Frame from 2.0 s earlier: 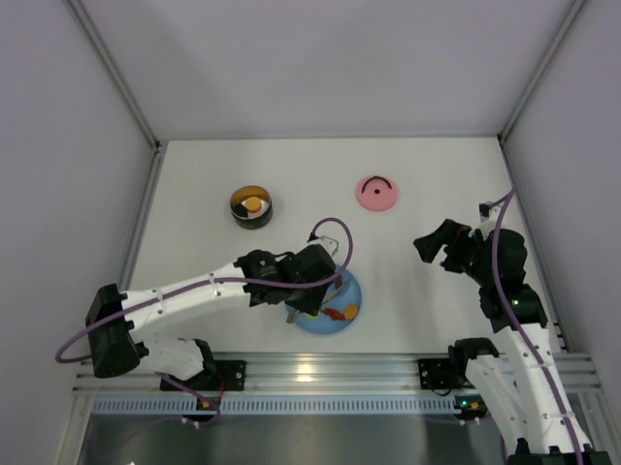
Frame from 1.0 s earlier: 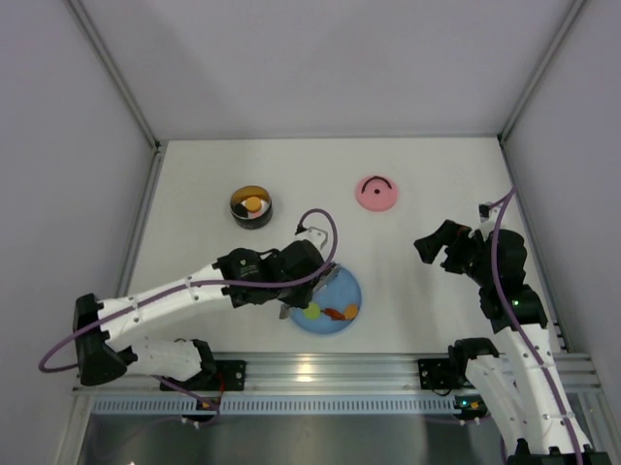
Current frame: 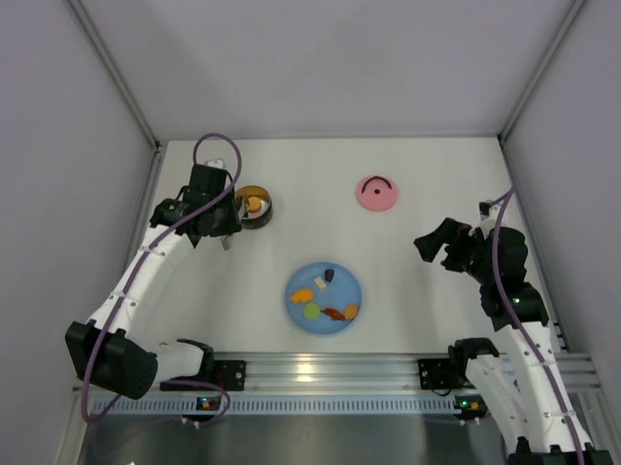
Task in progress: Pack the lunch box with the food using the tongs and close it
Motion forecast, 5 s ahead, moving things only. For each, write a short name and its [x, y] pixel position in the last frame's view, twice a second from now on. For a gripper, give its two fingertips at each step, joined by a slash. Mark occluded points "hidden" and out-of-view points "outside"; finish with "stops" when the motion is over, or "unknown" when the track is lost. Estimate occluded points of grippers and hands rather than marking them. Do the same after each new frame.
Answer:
metal tongs: [236, 222] [239, 218] [269, 233] [297, 265] [304, 285] [306, 289] [308, 292] [287, 254] [259, 231] [242, 216] [264, 232]
small black food piece: [329, 275] [329, 275] [329, 275] [329, 275] [329, 275] [329, 276] [329, 276] [303, 230] [268, 210] [244, 198] hidden
robot's left gripper: [229, 228]/[238, 226] [228, 225]/[244, 222] [250, 230]/[265, 229] [290, 282]/[305, 287] [292, 287]/[307, 292] [295, 291]/[310, 297] [300, 294]/[308, 297] [276, 257]/[286, 259] [231, 224]/[240, 222] [233, 222]/[246, 220] [263, 232]/[277, 232]

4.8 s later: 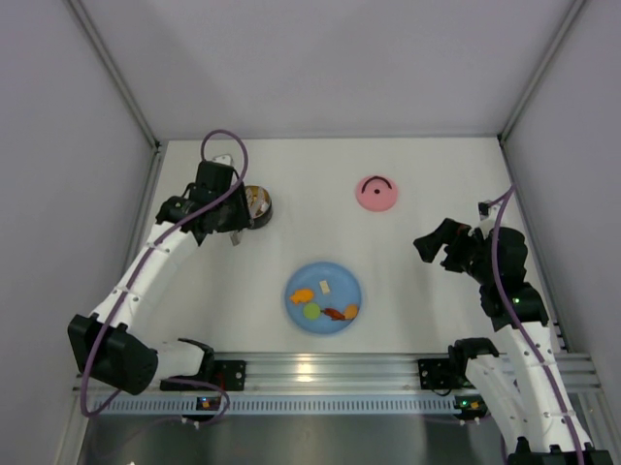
metal tongs: [245, 216] [301, 264] [307, 293] [306, 305] [308, 309] [310, 309] [295, 283] [260, 227] [246, 215] [256, 221] [292, 262]
beige rectangular food piece: [324, 287] [324, 287] hidden hidden hidden hidden hidden hidden [253, 201] [257, 203] hidden
robot's left gripper: [238, 223]/[251, 221] [289, 266]/[304, 269] [296, 299]/[311, 304] [293, 306]/[308, 310] [299, 312]/[314, 317] [301, 314]/[313, 318] [300, 302]/[309, 305] [241, 227]/[250, 225] [239, 224]/[251, 222] [243, 223]/[258, 221] [278, 269]/[293, 274]

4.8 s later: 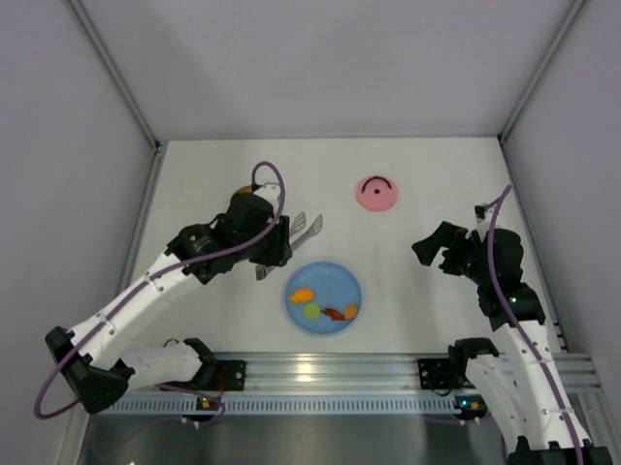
metal tongs: [288, 245] [300, 296] [303, 312] [302, 319] [302, 322] [299, 315] [293, 301] [286, 283] [243, 231] [239, 214] [239, 212]
red elongated food piece: [333, 314] [333, 314] [333, 314] [333, 314] [332, 313] [328, 303] [323, 287] [315, 263] [258, 208] [249, 202] [249, 207]
robot's left gripper: [274, 250]/[290, 253] [288, 305]/[303, 314] [288, 315]/[303, 325] [287, 320]/[303, 331] [288, 323]/[302, 333] [290, 324]/[299, 330] [286, 310]/[294, 315] [278, 288]/[286, 291] [236, 238]/[245, 237] [234, 220]/[243, 218] [232, 219]/[242, 217]

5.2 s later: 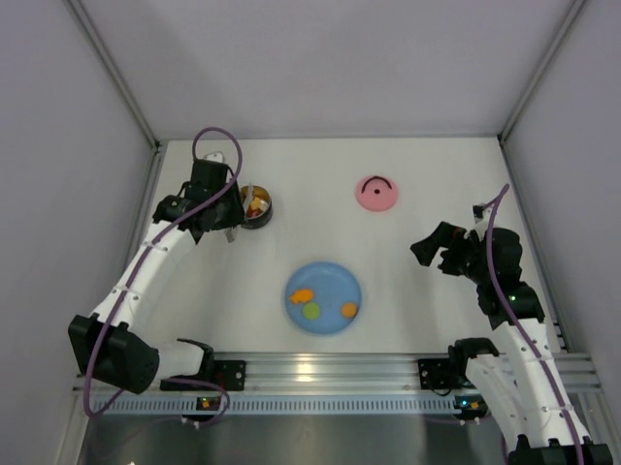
metal tongs: [239, 212] [278, 231] [305, 272] [315, 315] [315, 321] [316, 324] [315, 324] [307, 305] [276, 260] [239, 217] [245, 219]
round orange cracker: [349, 310] [349, 310] [349, 310] [349, 310] [349, 310] [347, 309] [344, 306] [333, 282] [294, 233] [247, 195] [253, 201]
robot's left gripper: [230, 220]/[244, 217] [250, 225]/[265, 223] [301, 291]/[316, 298] [301, 317]/[315, 326] [300, 322]/[315, 332] [302, 325]/[316, 335] [303, 329]/[314, 336] [297, 312]/[309, 318] [259, 254]/[272, 256] [232, 226]/[244, 224] [234, 226]/[250, 224]

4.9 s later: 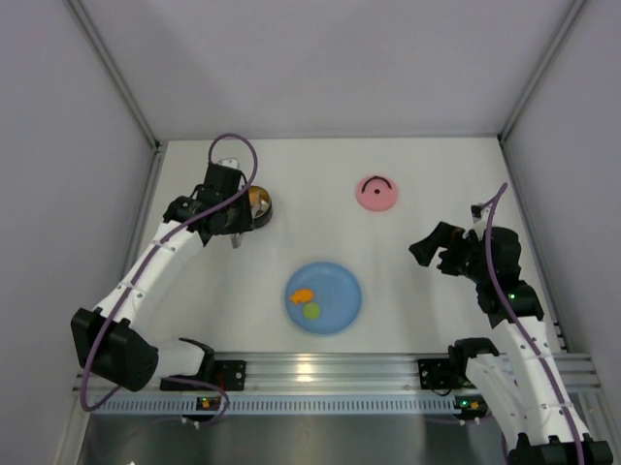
metal tongs: [244, 219] [249, 218] [265, 248] [279, 286] [278, 300] [280, 305] [282, 309] [283, 303] [283, 295] [264, 253] [240, 215]
round orange cracker: [252, 200] hidden hidden [251, 213] [251, 213] [251, 213] [251, 213] [251, 213] [251, 213] hidden [251, 213]
orange fish-shaped food piece: [302, 295] [302, 295] [302, 295] [302, 295] [302, 295] [301, 295] [301, 295] [301, 288] [301, 279] [276, 233] [248, 199]
robot's left gripper: [234, 226]/[250, 224] [236, 226]/[252, 224] [259, 245]/[274, 247] [266, 293]/[280, 299] [264, 302]/[281, 309] [264, 310]/[281, 318] [266, 310]/[283, 319] [269, 311]/[281, 317] [272, 297]/[284, 303] [256, 261]/[270, 263] [232, 223]/[244, 221]

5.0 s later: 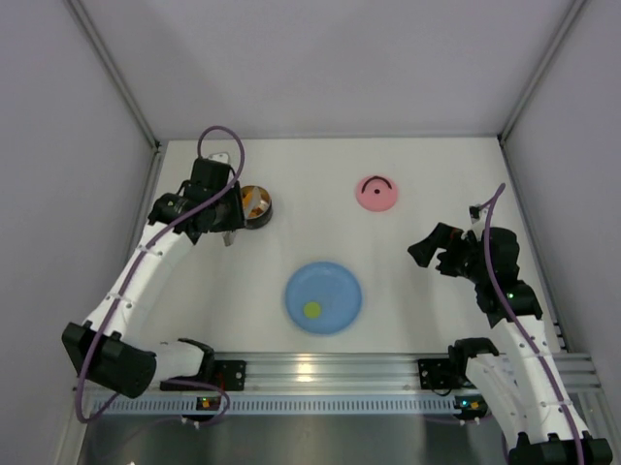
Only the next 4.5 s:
metal tongs: [240, 215] [243, 209] [256, 214] [292, 245] [301, 305] [292, 320] [292, 326] [289, 323] [283, 296] [258, 243]
round green slice: [312, 310] [312, 310] [312, 310] [312, 310] [312, 310] hidden hidden [308, 299] [301, 270] hidden
robot's left gripper: [231, 223]/[244, 221] [234, 217]/[248, 215] [233, 218]/[252, 215] [279, 247]/[299, 252] [287, 307]/[306, 317] [276, 323]/[294, 332] [279, 330]/[297, 339] [282, 331]/[293, 337] [276, 307]/[291, 312] [240, 240]/[256, 241]

